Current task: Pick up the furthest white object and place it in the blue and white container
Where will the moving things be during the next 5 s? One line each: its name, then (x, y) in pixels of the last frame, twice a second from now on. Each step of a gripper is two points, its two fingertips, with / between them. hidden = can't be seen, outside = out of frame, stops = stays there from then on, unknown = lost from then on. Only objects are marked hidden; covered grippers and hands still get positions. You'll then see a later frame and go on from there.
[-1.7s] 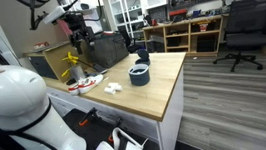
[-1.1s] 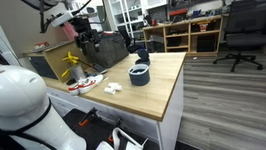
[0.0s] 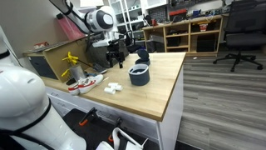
white cylindrical roll: (113, 85) (113, 85) (113, 85) (113, 85) (113, 85) (113, 85) (114, 84) (115, 82) (117, 78) (118, 74) (118, 74)
white cylindrical roll: (116, 87) (116, 87) (116, 87) (116, 87) (116, 87) (116, 87) (117, 86) (119, 84) (122, 80) (125, 77) (125, 76)
white cylindrical roll: (110, 90) (110, 90) (110, 90) (110, 90) (110, 90) (110, 90) (111, 89) (113, 88) stops
gripper: (121, 68)/(112, 67) (118, 77)/(111, 75) (116, 79)/(110, 77) (112, 81)/(107, 79) (107, 86)/(102, 84) (112, 96)/(107, 95) (107, 98)/(106, 98) (112, 93)/(112, 93) (119, 86)/(118, 86) (120, 79)/(120, 79) (117, 65)/(114, 65)

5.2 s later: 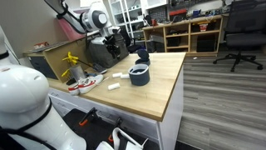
white cylindrical roll: (118, 75) (118, 75) (118, 75) (118, 75) (118, 75) (116, 67) (114, 54) (122, 48) (129, 53) (134, 61) (135, 66)
gripper: (119, 60)/(115, 59) (120, 62)/(116, 59) (117, 69)/(115, 65) (117, 73)/(116, 69) (120, 77)/(120, 74) (119, 71)/(119, 70) (115, 56)/(115, 55) (126, 47)/(124, 47) (140, 56)/(138, 56) (143, 68)/(142, 68) (138, 67)/(136, 67)

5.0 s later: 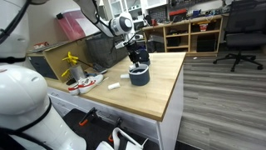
white cylindrical roll: (135, 66) (136, 68) (138, 69) (140, 67) (140, 67) (140, 67) (140, 67) (140, 67) (139, 65) (137, 64) (135, 64)
gripper: (138, 67)/(136, 67) (138, 67)/(137, 67) (140, 64)/(135, 65) (138, 61)/(131, 62) (140, 61)/(133, 62) (146, 64)/(139, 64) (146, 66)/(140, 65) (145, 67)/(143, 67) (141, 64)/(140, 64) (136, 60)/(135, 60) (134, 61)/(133, 61)

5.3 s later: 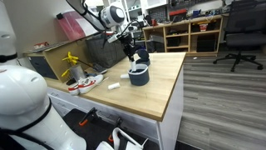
white cylindrical roll: (133, 65) (135, 65) (138, 64) (138, 64) (138, 67) (139, 68) stops
gripper: (133, 61)/(132, 61) (135, 62)/(134, 62) (138, 61)/(137, 60) (138, 60)/(137, 59) (137, 64)/(136, 63) (139, 64)/(137, 62) (138, 63)/(133, 59) (136, 63)/(131, 59) (130, 61)/(125, 58) (128, 56)/(122, 55) (128, 57)/(123, 55)

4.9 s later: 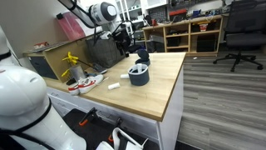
gripper: (128, 57)/(123, 55) (131, 56)/(126, 54) (141, 60)/(138, 57) (143, 63)/(142, 61) (141, 62)/(141, 62) (140, 64)/(140, 64) (138, 64)/(138, 63) (138, 66)/(138, 66) (139, 71)/(139, 70) (136, 65)/(136, 65) (136, 61)/(136, 61)

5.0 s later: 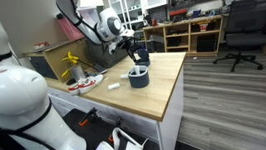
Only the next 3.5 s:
white cylindrical roll: (138, 71) (138, 71) (138, 72) (138, 76) stops
gripper: (136, 61)/(136, 61) (137, 65)/(137, 65) (138, 66)/(138, 66) (138, 72)/(138, 72) (135, 63)/(135, 63) (125, 61)/(125, 61) (120, 61)/(120, 61) (116, 54)/(111, 56)

